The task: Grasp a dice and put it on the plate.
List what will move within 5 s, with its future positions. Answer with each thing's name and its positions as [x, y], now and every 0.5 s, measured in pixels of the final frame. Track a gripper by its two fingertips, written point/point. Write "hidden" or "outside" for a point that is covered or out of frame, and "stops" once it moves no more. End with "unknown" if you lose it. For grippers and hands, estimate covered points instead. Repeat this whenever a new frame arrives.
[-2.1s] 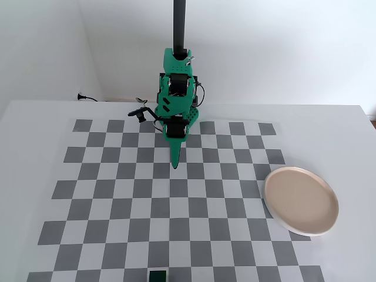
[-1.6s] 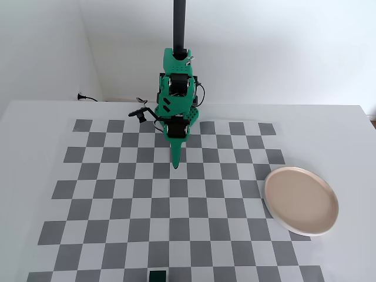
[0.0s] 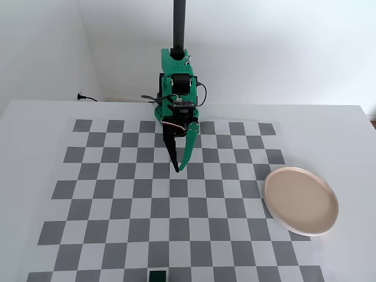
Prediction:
dark green cube: [157, 278] [157, 278] [157, 278] [157, 278] [157, 278] [157, 278] [157, 278] [159, 278] [173, 273] [234, 247] [283, 210]
gripper: [178, 173]/[178, 173] [182, 175]/[195, 175] [170, 194]/[193, 195] [152, 220]/[179, 224] [146, 249]/[178, 255] [146, 273]/[174, 279] outside outside outside [225, 261]/[239, 259] [279, 219]/[291, 213]

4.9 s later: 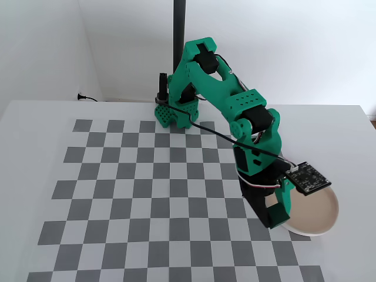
dark green cube: [277, 215] [306, 192] [323, 192] [320, 207] [315, 214] stops
gripper: [269, 228]/[282, 223] [301, 202]/[311, 195] [320, 203]/[328, 195] [319, 219]/[327, 211] [311, 225]/[320, 217] [304, 219]/[327, 200] [321, 216]/[348, 197] [313, 194]/[345, 178] [288, 174]/[289, 174] [252, 168]/[252, 168] [215, 176]/[215, 176]

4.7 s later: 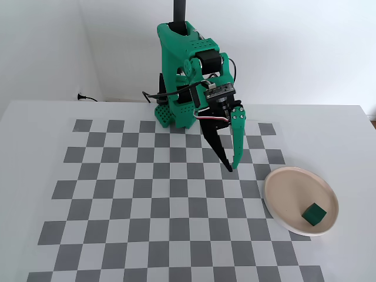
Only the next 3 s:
gripper: [233, 172]/[233, 172] [209, 176]/[209, 176] [198, 175]/[198, 175] [192, 172]/[192, 172] [189, 171]/[189, 171] [177, 170]/[177, 170] [174, 169]/[174, 169]

